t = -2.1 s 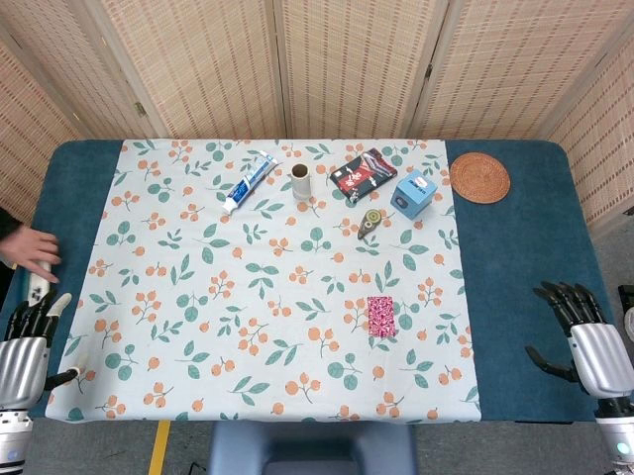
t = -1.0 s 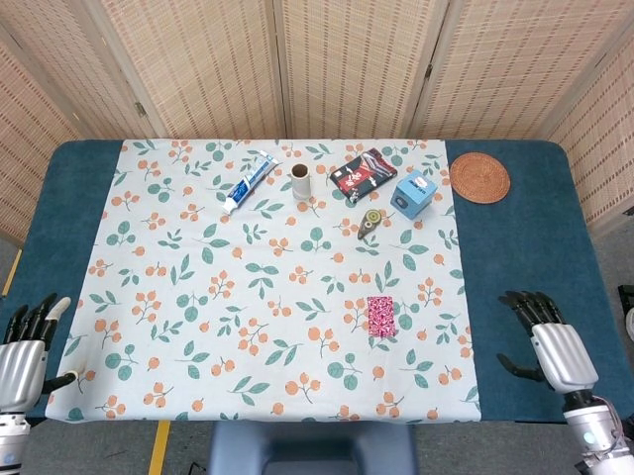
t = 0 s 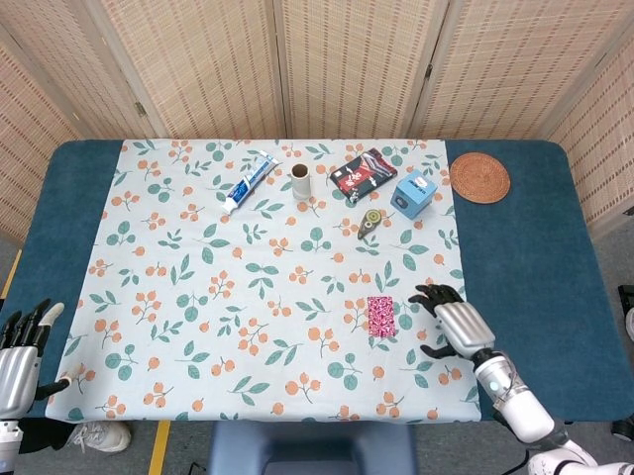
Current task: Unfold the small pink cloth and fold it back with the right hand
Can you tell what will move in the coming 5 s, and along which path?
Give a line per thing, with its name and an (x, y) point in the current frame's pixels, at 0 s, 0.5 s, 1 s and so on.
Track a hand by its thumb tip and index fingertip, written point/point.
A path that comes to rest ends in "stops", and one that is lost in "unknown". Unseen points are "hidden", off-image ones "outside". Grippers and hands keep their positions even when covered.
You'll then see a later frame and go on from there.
pink patterned card: (380, 316) (380, 316) (380, 316) (383, 316) (398, 315) (413, 315) (413, 315) (413, 315) (416, 314) (426, 310) (426, 310)
pink patterned card: (380, 317) (380, 317) (380, 317) (383, 317) (393, 317) (398, 317) stops
right robot hand: (421, 346)/(409, 300) (387, 343)/(394, 311) (376, 340)/(384, 314) (369, 340)/(378, 317) (384, 340)/(393, 317) (407, 338)/(419, 316) (401, 338)/(412, 315) (388, 341)/(399, 318) (396, 340)/(407, 318) (411, 334)/(424, 312) (393, 323)/(405, 301)

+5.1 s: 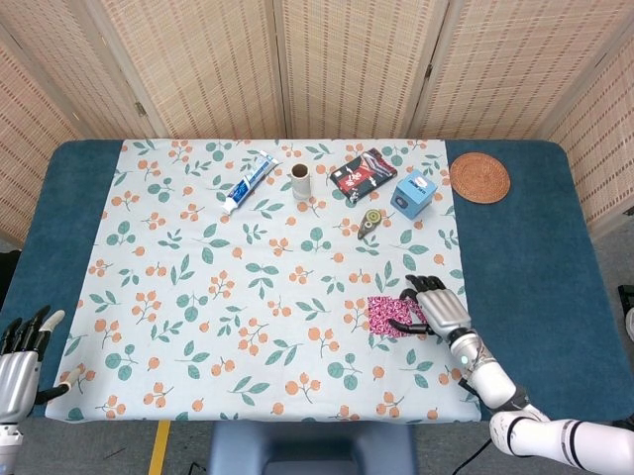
pink patterned card: (399, 318) (400, 318) (402, 323) (401, 333) (401, 335) (401, 335) (402, 336) (411, 349) (415, 354) stops
right robot hand: (389, 321)/(401, 299) (386, 320)/(399, 299) (391, 335)/(403, 312) (396, 350)/(408, 325) (400, 356)/(410, 328) (384, 338)/(397, 314) (385, 340)/(397, 316) (392, 356)/(403, 330) (402, 352)/(412, 324) (407, 343)/(411, 309) (400, 339)/(400, 299)

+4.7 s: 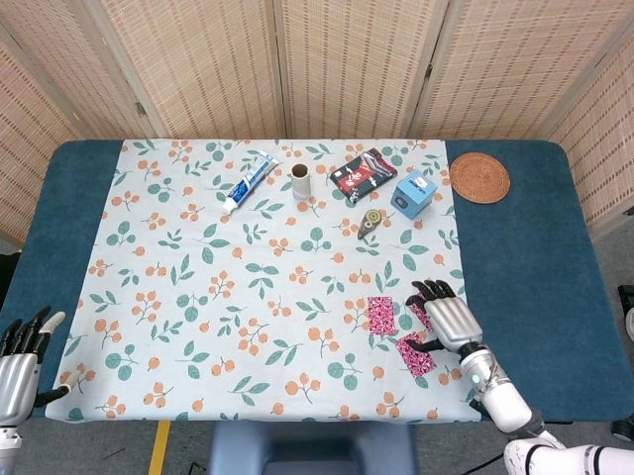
pink patterned card: (380, 316) (380, 316) (380, 316) (380, 316) (380, 316) (381, 315) (385, 310) (399, 309) (419, 309) (426, 312) (426, 313)
right robot hand: (408, 341)/(407, 304) (394, 338)/(395, 296) (383, 336)/(385, 290) (381, 336)/(379, 291) (380, 336)/(378, 292) (379, 335)/(378, 292) (384, 331)/(382, 288) (402, 330)/(394, 287) (426, 328)/(412, 288) (434, 330)/(417, 291) (432, 331)/(415, 292)

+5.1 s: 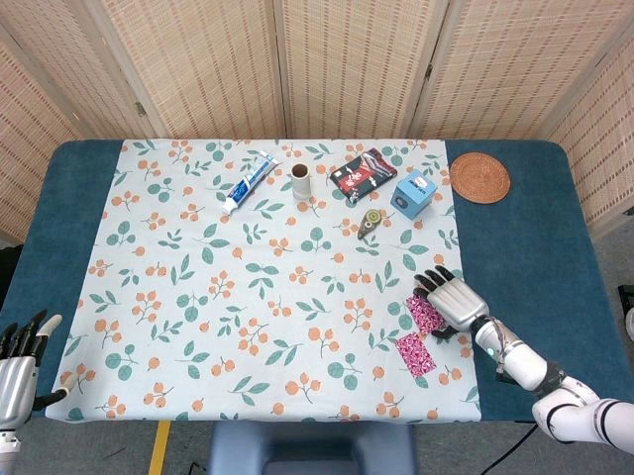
pink patterned card: (415, 354) (415, 354) (415, 354) (415, 354) (415, 354) (415, 354) (416, 354) (421, 344) (427, 324) (426, 312) (425, 314)
right robot hand: (432, 332)/(415, 292) (436, 332)/(416, 288) (425, 358)/(403, 312) (422, 378)/(399, 333) (421, 378)/(399, 334) (420, 377)/(401, 334) (421, 375)/(402, 333) (422, 362)/(409, 323) (426, 343)/(417, 305) (427, 331)/(416, 292) (428, 332)/(413, 292)

